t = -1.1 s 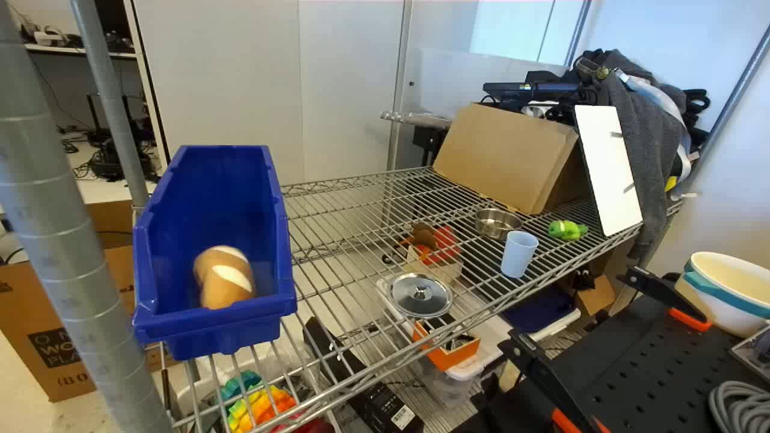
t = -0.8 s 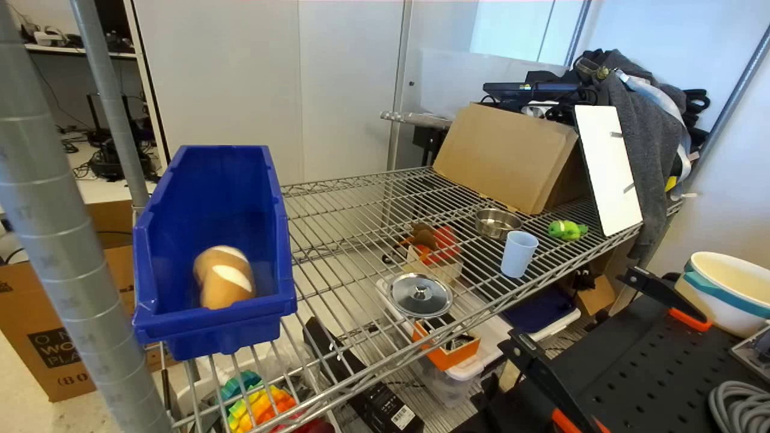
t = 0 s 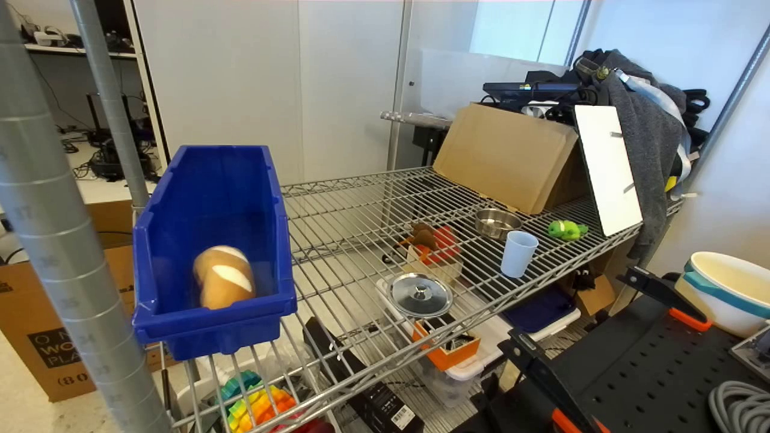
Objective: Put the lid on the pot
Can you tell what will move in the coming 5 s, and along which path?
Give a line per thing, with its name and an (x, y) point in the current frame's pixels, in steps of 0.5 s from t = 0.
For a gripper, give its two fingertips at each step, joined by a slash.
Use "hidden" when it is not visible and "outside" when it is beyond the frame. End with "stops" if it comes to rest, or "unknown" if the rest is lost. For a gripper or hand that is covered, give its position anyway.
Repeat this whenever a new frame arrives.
silver lid with black knob: (421, 295) (421, 295) (421, 295) (421, 295) (421, 295) (422, 295) (421, 287) (413, 258) (423, 214) (459, 175) (488, 188)
gripper: outside outside (613, 127)/(557, 130) (525, 212)/(470, 221) (469, 257)/(419, 273) (448, 269)/(400, 286) (432, 283)/(411, 291) (422, 276)/(409, 281) (424, 192)/(411, 193) (469, 169)/(458, 169) (495, 184)/(484, 185)

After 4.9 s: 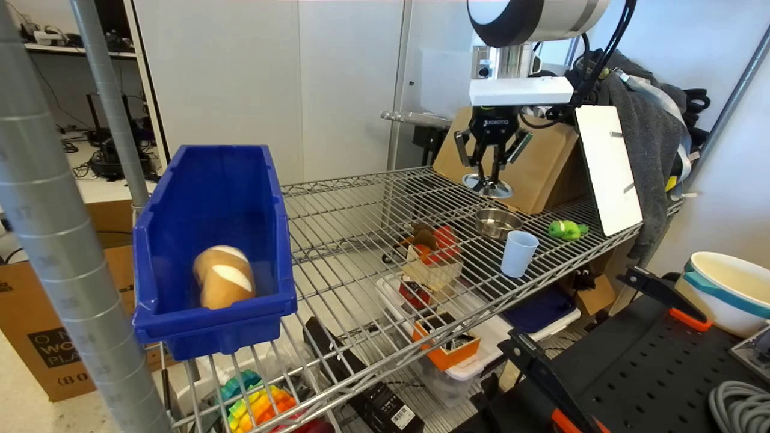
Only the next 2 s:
silver lid with black knob: (487, 186) (494, 197) (498, 212) (494, 213) (490, 214)
gripper: (493, 183)/(482, 183) (499, 193)/(489, 193) (506, 207)/(495, 207) (508, 212)/(498, 213) (506, 213)/(490, 215)

